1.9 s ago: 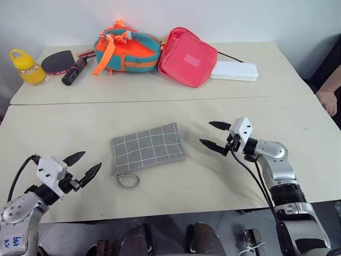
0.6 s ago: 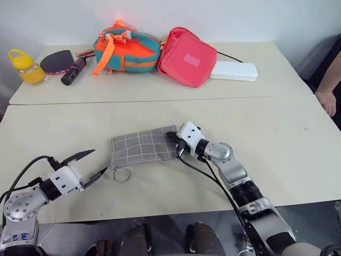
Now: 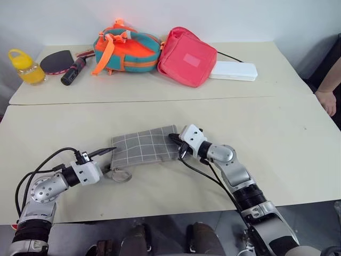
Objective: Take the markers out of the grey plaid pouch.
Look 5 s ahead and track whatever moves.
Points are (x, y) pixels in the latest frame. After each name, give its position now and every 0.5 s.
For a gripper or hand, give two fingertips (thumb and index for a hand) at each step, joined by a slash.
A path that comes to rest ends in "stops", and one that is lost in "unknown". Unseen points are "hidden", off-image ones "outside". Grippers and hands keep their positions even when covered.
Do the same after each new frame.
grey plaid pouch: (146, 147) (145, 144) (173, 134) (177, 133) (180, 132) (179, 132) (174, 131) (175, 130) (181, 131) (185, 133) (187, 133)
left gripper: (117, 147)/(113, 165) (116, 148)/(112, 154) (145, 138)/(143, 142) (149, 137)/(148, 141) (154, 137)/(152, 141) (152, 135)/(151, 139) (145, 134)/(143, 138) (148, 133)/(146, 138) (154, 133)/(152, 138) (161, 135)/(158, 140) (162, 135)/(160, 140)
right gripper: (168, 134)/(169, 137) (168, 134)/(169, 137) (188, 150)/(185, 166) (186, 149)/(183, 161) (184, 149)/(182, 156) (192, 148)/(191, 150) (211, 143)/(208, 148) (200, 128)/(198, 135) (186, 137)/(185, 141) (185, 135)/(182, 139) (186, 134)/(184, 139)
human hand: (321, 105)/(329, 116) (321, 105)/(329, 116) (332, 106)/(339, 117) (332, 106)/(339, 118) (331, 106)/(339, 119) (330, 106)/(338, 119) stops

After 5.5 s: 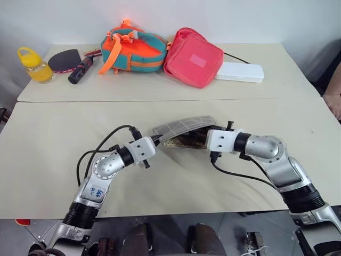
grey plaid pouch: (188, 132) (199, 138) (210, 145) (209, 142) (194, 133) (200, 133) (206, 133) (210, 134) (212, 143) stops
left gripper: (163, 135)/(161, 139) (171, 141)/(170, 145) (177, 147)/(178, 150) (178, 145)/(180, 149) (160, 131)/(162, 134) (167, 134)/(169, 137) (175, 137)/(176, 140) (182, 138)/(183, 140) (184, 147)/(185, 150) stops
right gripper: (188, 133)/(186, 139) (190, 138)/(190, 143) (193, 143)/(194, 150) (192, 142)/(193, 147) (208, 131)/(208, 135) (197, 134)/(198, 138) (189, 136)/(189, 141) (198, 132)/(199, 137) (196, 141)/(197, 147) (193, 144)/(194, 149) (195, 144)/(196, 148)

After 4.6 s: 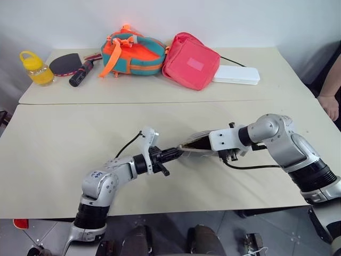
grey plaid pouch: (210, 145) (211, 145) (208, 135) (207, 135) (202, 134) (201, 134) (203, 133) (205, 133) (207, 137) (207, 134) (208, 137)
black marker with red cap: hidden hidden (215, 132) (239, 107) (253, 124) (253, 134) (254, 138) hidden hidden hidden hidden
left gripper: (183, 149)/(184, 151) (182, 149)/(183, 151) (178, 140)/(180, 142) (174, 140)/(176, 143) (169, 139)/(170, 142) (167, 139)/(169, 142) (169, 139)/(171, 142) (173, 140)/(174, 142) (175, 141)/(176, 143) (175, 141)/(177, 143) (177, 144)/(178, 147)
right gripper: (193, 145)/(194, 149) (196, 144)/(196, 148) (205, 126)/(205, 132) (228, 102)/(229, 106) (240, 121)/(240, 124) (246, 125)/(242, 133) (232, 84)/(228, 99) (199, 124)/(197, 138) (203, 134)/(201, 141) (205, 123)/(203, 133) (205, 131)/(204, 136)
human hand: (323, 108)/(332, 121) (326, 108)/(335, 121) (327, 107)/(335, 120) outside (329, 105)/(337, 118) (329, 105)/(338, 118) outside (329, 106)/(337, 119) stops

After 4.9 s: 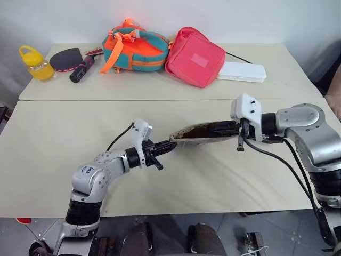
grey plaid pouch: (208, 134) (208, 149) (211, 149) (212, 150) (212, 150) (211, 150) (211, 148) (198, 133) (170, 120) (162, 121) (154, 121)
green highlighter: hidden hidden hidden hidden hidden hidden (213, 150) (204, 111) (206, 88) (214, 117) (222, 146)
left gripper: (176, 142)/(177, 144) (178, 155)/(179, 157) (182, 155)/(183, 157) (184, 155)/(185, 157) (184, 155)/(185, 157) (184, 154)/(185, 157) (183, 154)/(184, 156) (170, 143)/(171, 145) (141, 127)/(143, 130) (132, 131)/(139, 139) (122, 136)/(135, 147)
right gripper: (204, 128)/(203, 133) (208, 142)/(209, 147) (197, 145)/(198, 151) (195, 148)/(196, 154) (194, 149)/(196, 156) (198, 148)/(200, 156) (206, 142)/(209, 153) (203, 103)/(200, 116) (206, 79)/(199, 94) (211, 98)/(203, 117) (216, 118)/(207, 139)

